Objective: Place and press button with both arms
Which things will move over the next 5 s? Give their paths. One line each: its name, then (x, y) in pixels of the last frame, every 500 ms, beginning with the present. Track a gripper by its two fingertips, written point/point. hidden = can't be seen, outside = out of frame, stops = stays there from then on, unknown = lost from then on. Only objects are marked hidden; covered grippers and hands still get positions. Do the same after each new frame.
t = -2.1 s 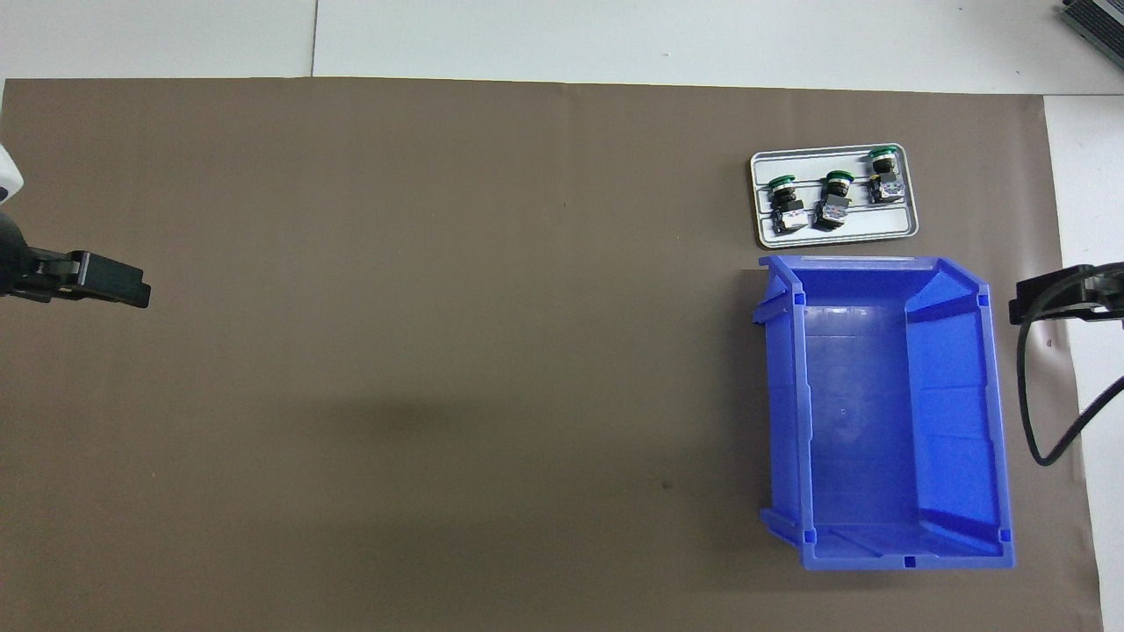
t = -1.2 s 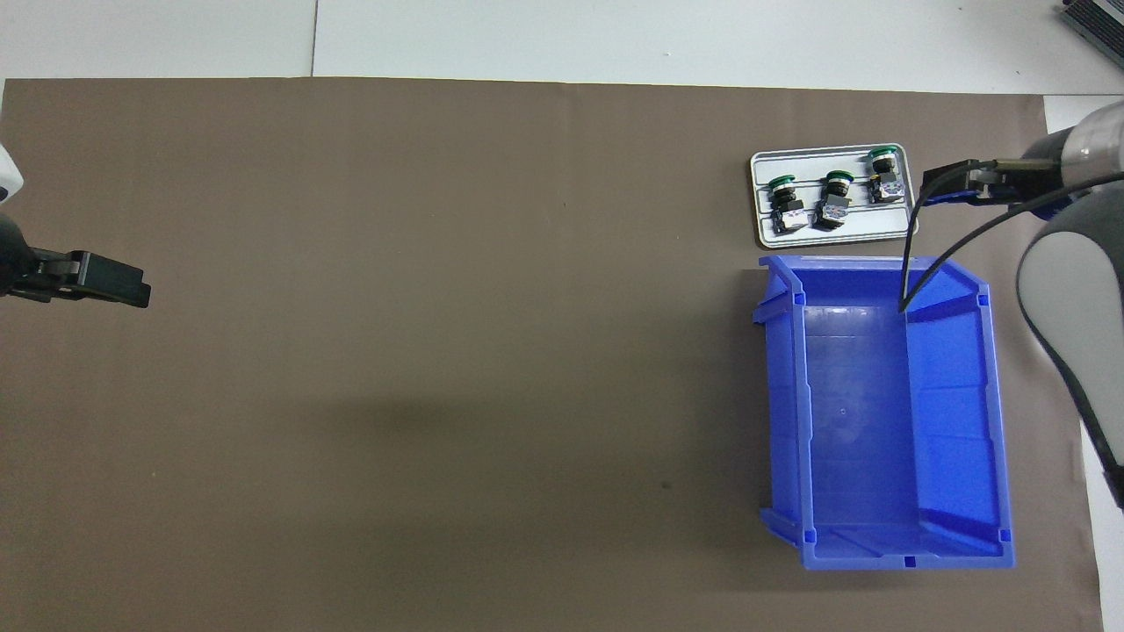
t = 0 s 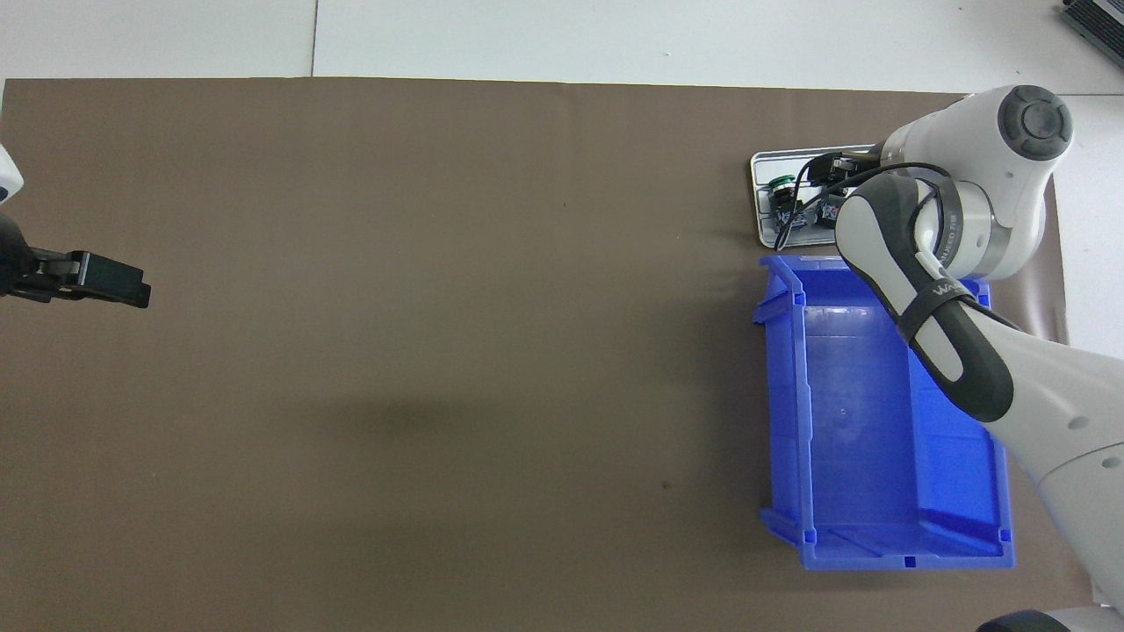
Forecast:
green-capped push button: (834, 198) (849, 186) (864, 174) (859, 165) (749, 178) hidden hidden (449, 315) stops
robot's right gripper: (869, 196)/(812, 185) (854, 213)/(809, 204) (850, 201)/(825, 196) (890, 164)/(864, 149) (765, 191)/(749, 162) (599, 258)/(595, 226) (468, 309)/(467, 280) (439, 330)/(437, 303) (445, 335)/(443, 309) (450, 351)/(443, 290) (547, 283)/(521, 217)

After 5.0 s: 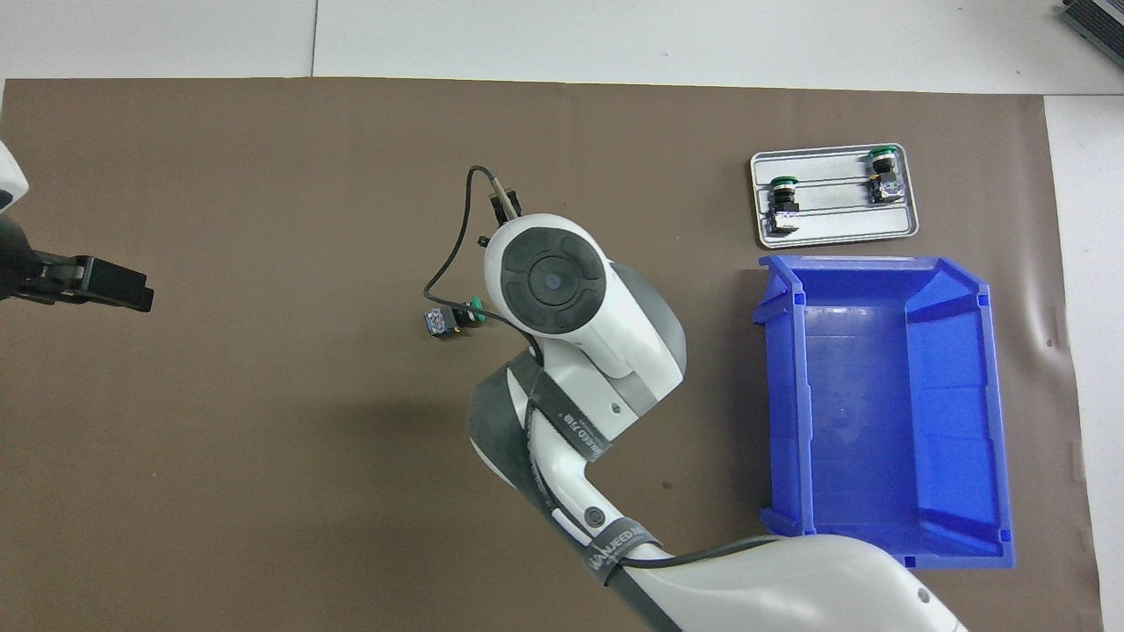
green-capped push button: (455, 318) (455, 318) hidden hidden hidden hidden hidden hidden (416, 276) (408, 319) (413, 343)
robot's left gripper: (141, 299)/(49, 293) (220, 307)/(147, 272) (344, 325)/(294, 273) (414, 314)/(386, 257) (473, 327)/(454, 276) (482, 327)/(464, 281) (480, 305)/(470, 281) (461, 287)/(450, 262) (422, 283)/(413, 257) (411, 326)/(404, 299) (421, 361)/(414, 333)
robot's right gripper: (538, 287)/(513, 221) (727, 232)/(671, 180) (961, 204)/(876, 179) (1113, 279)/(1006, 260) (1100, 290)/(997, 280) (1099, 288)/(994, 283) (1099, 288)/(994, 283) (1099, 289)/(994, 282) (1093, 297)/(990, 283) stops

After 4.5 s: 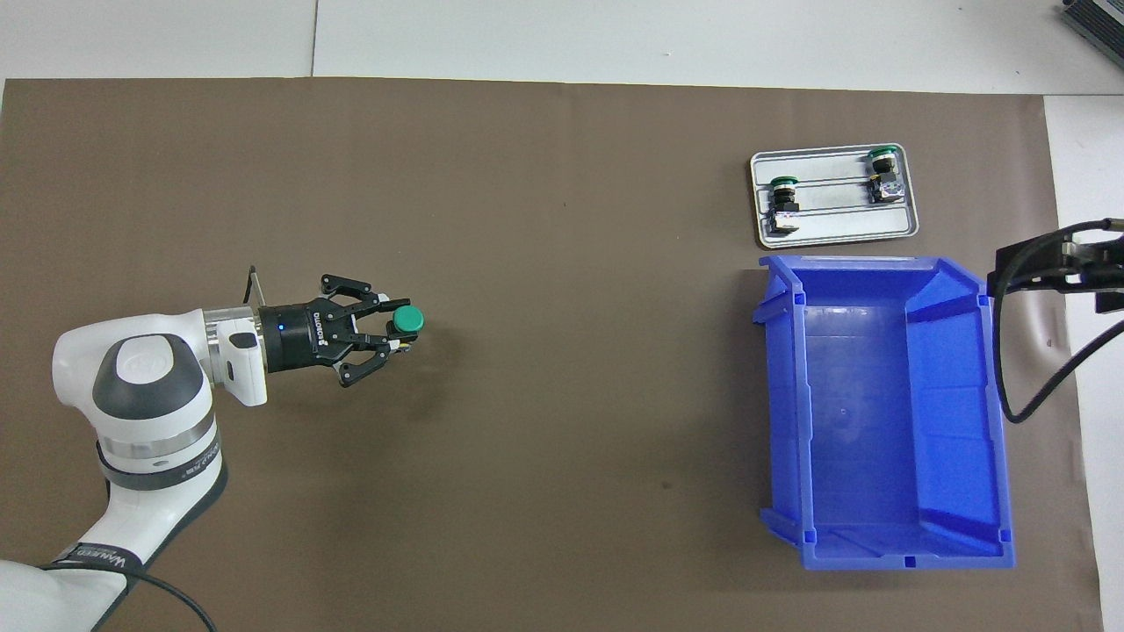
green-capped push button: (407, 323) (413, 345) (419, 367) (425, 388) stops
robot's left gripper: (412, 331)/(405, 303) (423, 364)/(416, 336) (433, 388)/(426, 359) (410, 404)/(394, 342) (315, 428)/(313, 379) (231, 370)/(231, 369) (229, 340)/(229, 339) (290, 326)/(290, 325) (415, 352)/(414, 351) (414, 375)/(413, 375) (415, 374)/(415, 373)

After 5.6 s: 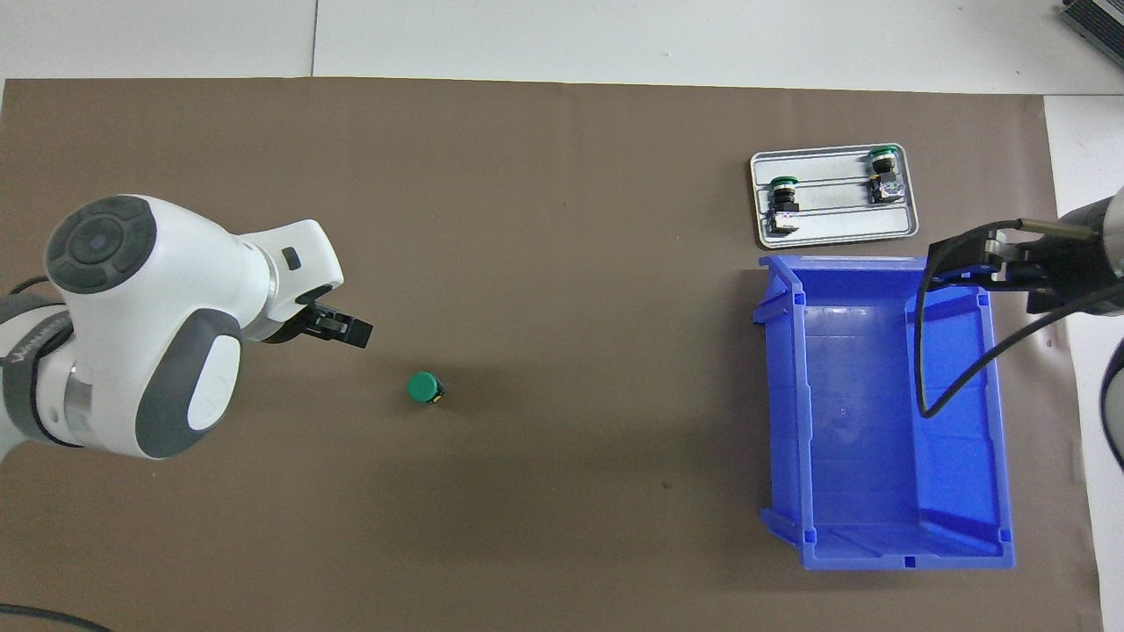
robot's left gripper: (356, 331)/(299, 314) (195, 271)/(111, 264) (153, 273)/(61, 265) (160, 294)/(70, 286) (155, 294)/(64, 286) (154, 294)/(63, 286) (132, 294)/(37, 287) stops
robot's right gripper: (1029, 299)/(930, 279) (686, 318)/(614, 276) (506, 387)/(452, 341) (453, 405)/(401, 365) (458, 408)/(408, 370) (448, 403)/(417, 379) (483, 357)/(458, 340) (665, 287)/(631, 273) (874, 292)/(840, 287) (874, 336)/(845, 334) (864, 350)/(836, 348)

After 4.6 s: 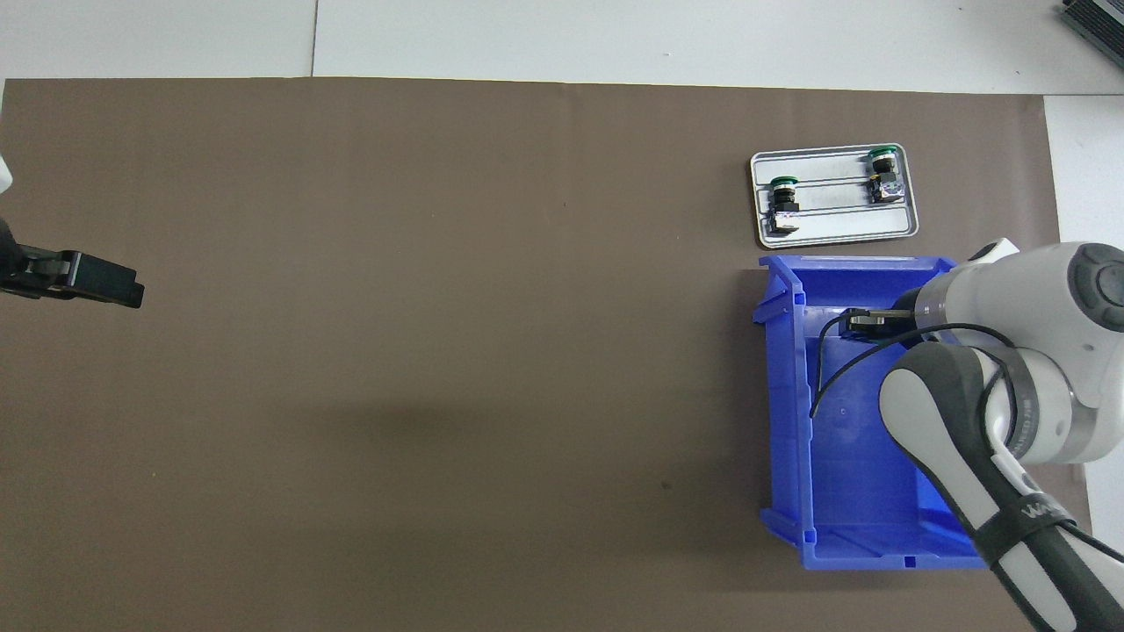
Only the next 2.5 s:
robot's right gripper: (869, 343)/(840, 340) (866, 351)/(835, 349) (897, 319)/(831, 312) (1032, 287)/(943, 276) (1119, 298)/(1013, 286) (1101, 307)/(997, 296)

